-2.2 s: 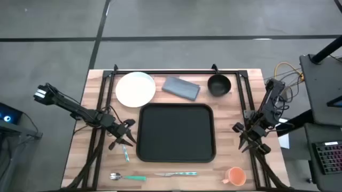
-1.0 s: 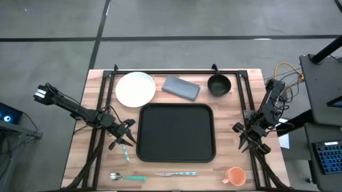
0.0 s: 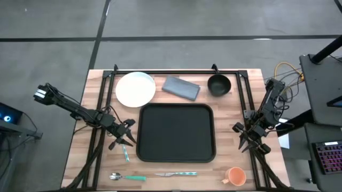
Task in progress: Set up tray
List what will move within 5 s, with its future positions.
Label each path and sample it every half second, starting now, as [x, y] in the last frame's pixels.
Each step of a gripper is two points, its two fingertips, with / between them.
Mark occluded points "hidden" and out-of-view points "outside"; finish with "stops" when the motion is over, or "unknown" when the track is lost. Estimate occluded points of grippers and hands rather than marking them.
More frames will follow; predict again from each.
robot's left gripper: [136, 144]/[134, 146] [136, 144]/[134, 146] [136, 144]/[134, 146] [136, 144]/[134, 146] [136, 144]/[134, 146] [136, 144]/[134, 146] [136, 143]/[134, 146] [138, 140]/[137, 143] [142, 131]/[141, 134] stops
robot's right gripper: [241, 153]/[239, 151] [241, 152]/[239, 151] [241, 153]/[239, 151] [241, 153]/[239, 151] [241, 153]/[239, 151] [242, 152]/[239, 150] [233, 137]/[232, 134] [227, 111]/[227, 109] [235, 114]/[234, 109] [236, 136]/[235, 128] [241, 158]/[243, 152]

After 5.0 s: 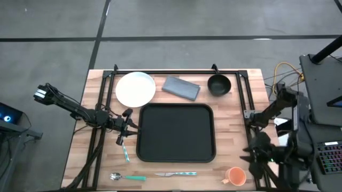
orange mug: [236, 177] [236, 177] [236, 177] [236, 177] [236, 177] [233, 172] [230, 164] [202, 133] [179, 122] [154, 105] [151, 100]
robot's left gripper: [142, 130]/[141, 133] [142, 130]/[141, 133] [142, 130]/[141, 133] [142, 129]/[141, 132] [142, 129]/[141, 132] [142, 129]/[141, 132] [142, 128]/[141, 131] [147, 112]/[147, 115] [149, 109]/[150, 113] [141, 103]/[143, 106] [138, 103]/[140, 106]
robot's right gripper: [241, 158]/[243, 152] [244, 168]/[248, 163] [239, 176]/[243, 171] [241, 175]/[245, 171] [239, 173]/[244, 169] [240, 171]/[240, 170] [234, 156]/[234, 156] [206, 126]/[206, 126] [181, 113]/[181, 113] [158, 96]/[158, 96] [156, 93]/[156, 93]

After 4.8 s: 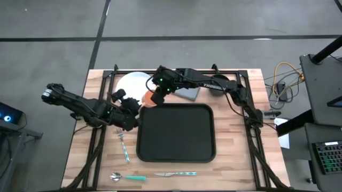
orange mug: [150, 99] [153, 102] [153, 101] [152, 101] [149, 100] [149, 101] [149, 100] [149, 103] [149, 106] [150, 109] [150, 111]
robot's left gripper: [140, 101]/[141, 104] [138, 103]/[139, 106] [136, 105]/[139, 111] [138, 105]/[142, 111] [141, 105]/[144, 110] [142, 106]/[143, 107] [141, 105]/[142, 106] [141, 108]/[142, 109] [141, 112]/[142, 113] [144, 115]/[144, 116] [145, 117]/[146, 118]
robot's right gripper: [156, 93]/[156, 93] [159, 94]/[159, 94] [158, 93]/[158, 93] [157, 93]/[157, 93] [154, 93]/[154, 93] [154, 96]/[154, 96] [159, 97]/[160, 95] [174, 111]/[175, 106] [178, 129]/[178, 123] stops

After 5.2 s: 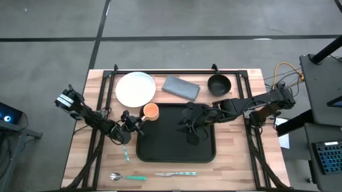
robot's left gripper: [145, 117]/[147, 119] [145, 116]/[147, 119] [137, 109]/[139, 113] [130, 105]/[132, 109] [115, 96]/[115, 100] [114, 93]/[115, 98] [123, 101]/[123, 105] [128, 101]/[127, 105] [128, 102]/[128, 105] [129, 101]/[129, 106] [132, 102]/[131, 107]
robot's right gripper: [177, 130]/[178, 125] [179, 132]/[179, 127] [179, 134]/[179, 129] [181, 135]/[181, 130] [182, 136]/[182, 131] [181, 136]/[181, 131] [183, 141]/[182, 135] [185, 147]/[184, 141] stops

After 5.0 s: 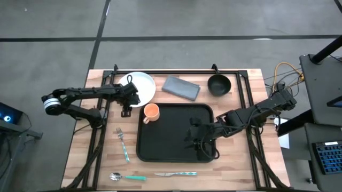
white plate: [135, 90] [135, 88] [129, 87] [132, 90] [146, 106] [160, 119] [165, 119] [165, 119] [165, 119] [172, 118] [182, 120]
robot's left gripper: [132, 102]/[131, 107] [129, 104]/[129, 104] [129, 100]/[129, 100] [128, 104]/[128, 104] [135, 126]/[135, 126] [148, 137]/[148, 137] [152, 137]/[152, 137] [151, 138]/[151, 138] [151, 138]/[151, 138] [152, 136]/[152, 136] [145, 121]/[144, 126]
robot's right gripper: [186, 147]/[185, 142] [185, 148]/[184, 142] [186, 148]/[185, 142] [184, 138]/[185, 132] [186, 122]/[188, 117] [186, 108]/[191, 103] [179, 105]/[183, 101] [179, 101]/[183, 96] [181, 104]/[185, 100] [186, 103]/[186, 103] [201, 100]/[201, 99]

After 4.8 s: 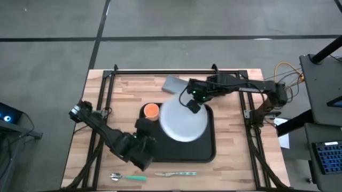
white plate: [183, 117] [180, 125] [180, 133] stops
robot's left gripper: [150, 130]/[149, 134] [133, 96]/[135, 102] [126, 91]/[129, 97] [128, 90]/[130, 96] [128, 91]/[130, 96] [128, 91]/[131, 97] stops
robot's right gripper: [197, 99]/[197, 99] [195, 109]/[195, 109] [195, 117]/[195, 117] [190, 118]/[190, 118] [190, 119]/[190, 119] [189, 117]/[189, 117] [189, 114]/[190, 113] [202, 98]/[204, 96] [211, 92]/[215, 89] [208, 95]/[212, 92] [213, 91]/[213, 91]

